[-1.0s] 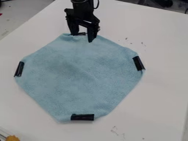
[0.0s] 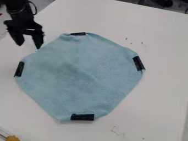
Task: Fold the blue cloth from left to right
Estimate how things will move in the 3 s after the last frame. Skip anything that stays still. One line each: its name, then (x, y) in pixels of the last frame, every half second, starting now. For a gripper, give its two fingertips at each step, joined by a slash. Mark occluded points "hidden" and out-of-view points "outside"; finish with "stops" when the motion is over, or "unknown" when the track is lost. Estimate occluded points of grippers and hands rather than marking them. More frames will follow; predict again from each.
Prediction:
blue cloth: (79, 76) (79, 76) (79, 76) (78, 76) (80, 76) (89, 76) (92, 76)
black robot gripper: (20, 46)/(38, 49) (10, 61)/(28, 64) (11, 68)/(27, 70) (16, 68)/(22, 68) (26, 59)/(29, 59) (63, 53)/(66, 53) (78, 58)/(81, 58)

